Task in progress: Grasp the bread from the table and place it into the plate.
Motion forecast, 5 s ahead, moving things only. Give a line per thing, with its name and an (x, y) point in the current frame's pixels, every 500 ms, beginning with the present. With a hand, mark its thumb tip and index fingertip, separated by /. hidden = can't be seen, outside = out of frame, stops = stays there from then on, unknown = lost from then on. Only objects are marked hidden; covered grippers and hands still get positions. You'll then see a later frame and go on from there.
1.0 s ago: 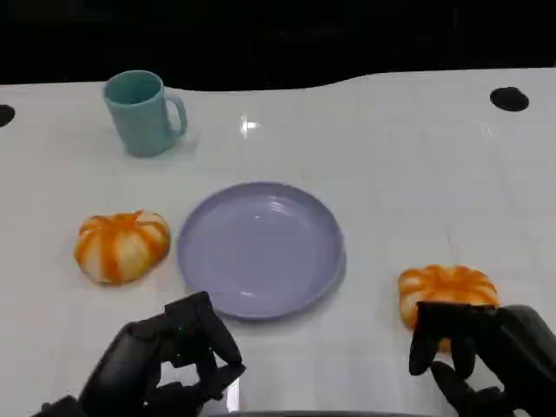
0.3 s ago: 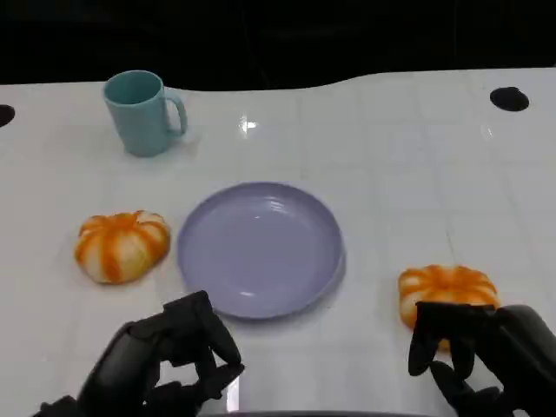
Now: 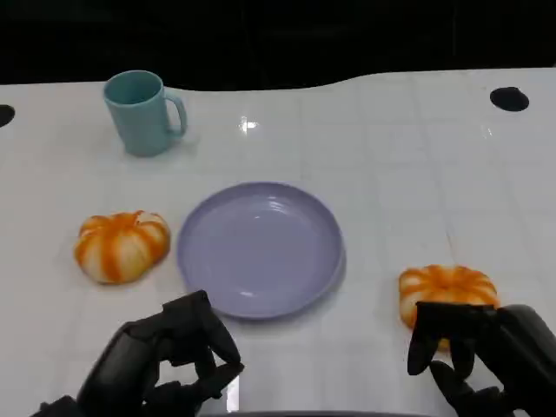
orange striped bread bun: (447, 307) (447, 307) (447, 307) (447, 307) (447, 306) (435, 292) (425, 276) (386, 251) (324, 234) (288, 240) (271, 256)
left robot hand: (242, 367)/(237, 362) (240, 367)/(235, 363) (241, 367)/(235, 363) (242, 367)/(237, 363) (244, 367)/(239, 362) (245, 368)/(241, 364) (247, 368)/(242, 364) (249, 367)/(244, 363) (252, 367)/(248, 363) stops
right robot hand: (433, 364)/(414, 372) (426, 357)/(389, 316) (455, 361)/(413, 256) (456, 361)/(411, 262) (453, 361)/(412, 281) (432, 328)/(402, 271) (423, 313)/(397, 261) (383, 288)/(362, 238) (320, 272)/(300, 221) (291, 269)/(269, 212) (284, 267)/(261, 201)

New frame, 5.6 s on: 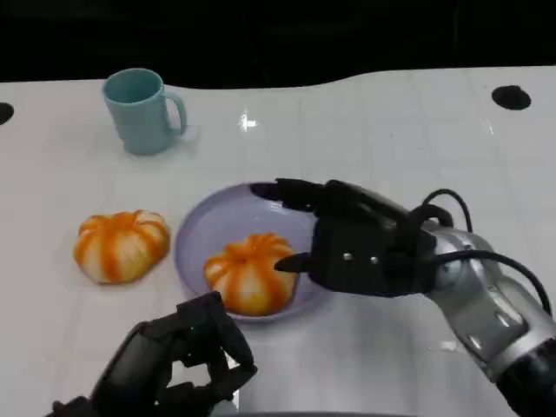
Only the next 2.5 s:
right robot hand: (276, 266)/(252, 188) (329, 289)/(299, 212) (380, 299)/(353, 290) (415, 329)/(396, 333) (425, 344)/(406, 346) (428, 348)/(408, 347)

